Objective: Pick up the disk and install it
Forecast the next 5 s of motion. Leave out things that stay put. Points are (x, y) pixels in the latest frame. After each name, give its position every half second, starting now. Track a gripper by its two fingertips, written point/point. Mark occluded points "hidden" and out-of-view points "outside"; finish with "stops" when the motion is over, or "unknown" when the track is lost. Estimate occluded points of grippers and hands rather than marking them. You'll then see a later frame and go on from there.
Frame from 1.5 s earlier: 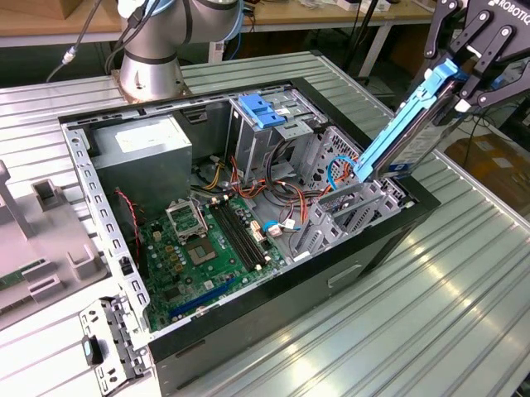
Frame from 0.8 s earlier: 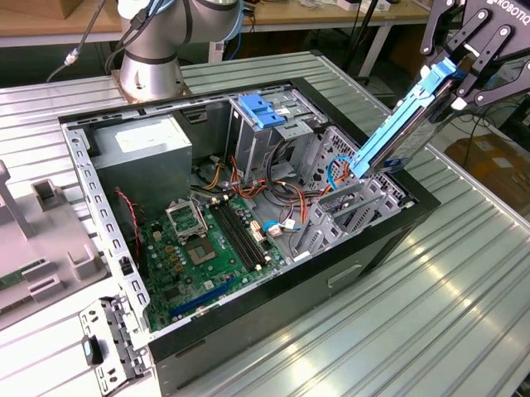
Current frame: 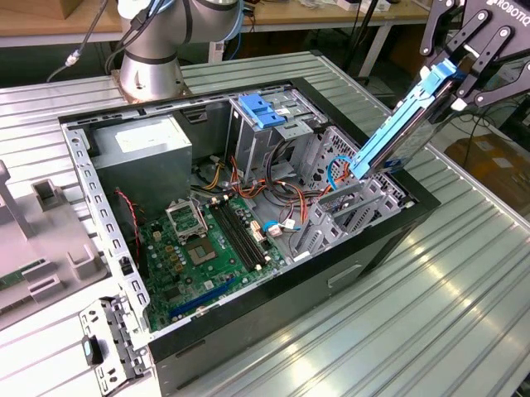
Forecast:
hard disk in blue caddy: (408, 124) (407, 126) (406, 128) (406, 129) (405, 130) (404, 130) (404, 131) (403, 132) (402, 133) (400, 135) (395, 140)
gripper: (419, 100)/(435, 117) (418, 102)/(434, 118) (416, 104)/(432, 120) (416, 105)/(432, 121) (415, 106)/(431, 122) (415, 107)/(431, 123) (415, 107)/(430, 123) (414, 107)/(430, 124) (413, 109)/(428, 125) (409, 112)/(425, 128) (405, 117)/(420, 133)

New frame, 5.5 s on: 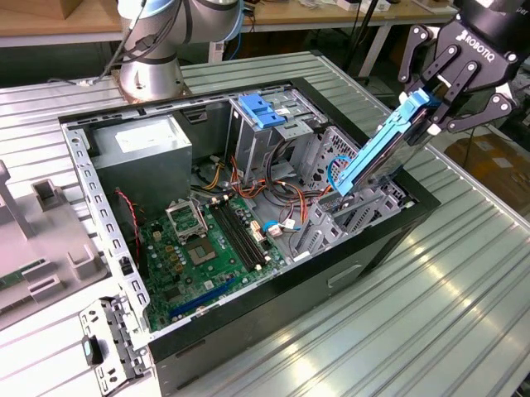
hard disk in blue caddy: (388, 146) (384, 150) (380, 153) (376, 157) (374, 160) (372, 163) (370, 165) stops
gripper: (399, 123)/(414, 139) (393, 127)/(408, 143) (389, 132)/(403, 147) (387, 134)/(401, 150) (385, 138)/(399, 154) (383, 142)/(396, 157) (381, 144)/(394, 160) (380, 146)/(393, 161) (380, 146)/(393, 162) (378, 144)/(395, 163) (377, 142)/(397, 165)

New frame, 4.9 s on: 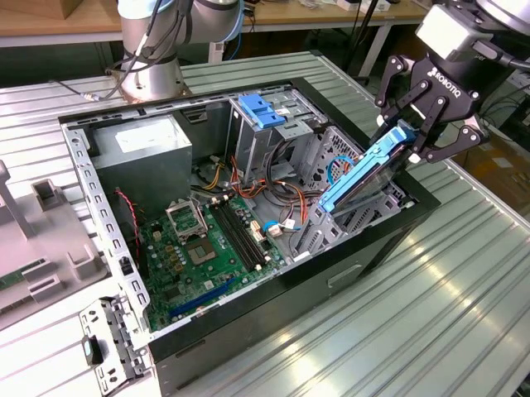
hard disk in blue caddy: (371, 169) (371, 169) (370, 168) (369, 168) (370, 167) (371, 164) (372, 161) (373, 159) (373, 157) (374, 155) (368, 157)
gripper: (377, 142)/(397, 165) (377, 142)/(397, 165) (378, 143)/(397, 165) (380, 146)/(393, 162) (380, 146)/(393, 162) (384, 139)/(397, 155) (389, 131)/(403, 147) (385, 130)/(399, 146) (386, 130)/(401, 146) (387, 129)/(402, 145) (379, 132)/(393, 149)

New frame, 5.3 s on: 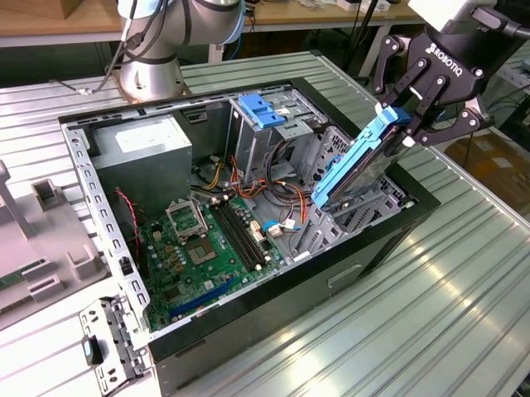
hard disk in blue caddy: (364, 158) (367, 157) (370, 157) (371, 156) (372, 158) (373, 160) (372, 162) (371, 165) (369, 168) (367, 170) (366, 172)
gripper: (377, 133)/(391, 150) (380, 132)/(394, 149) (383, 131)/(398, 147) (384, 131)/(398, 147) (384, 133)/(398, 149) (386, 135)/(400, 151) (385, 137)/(399, 153) (383, 141)/(397, 157) (382, 146)/(396, 162) (380, 150)/(394, 166) (379, 152)/(392, 168)

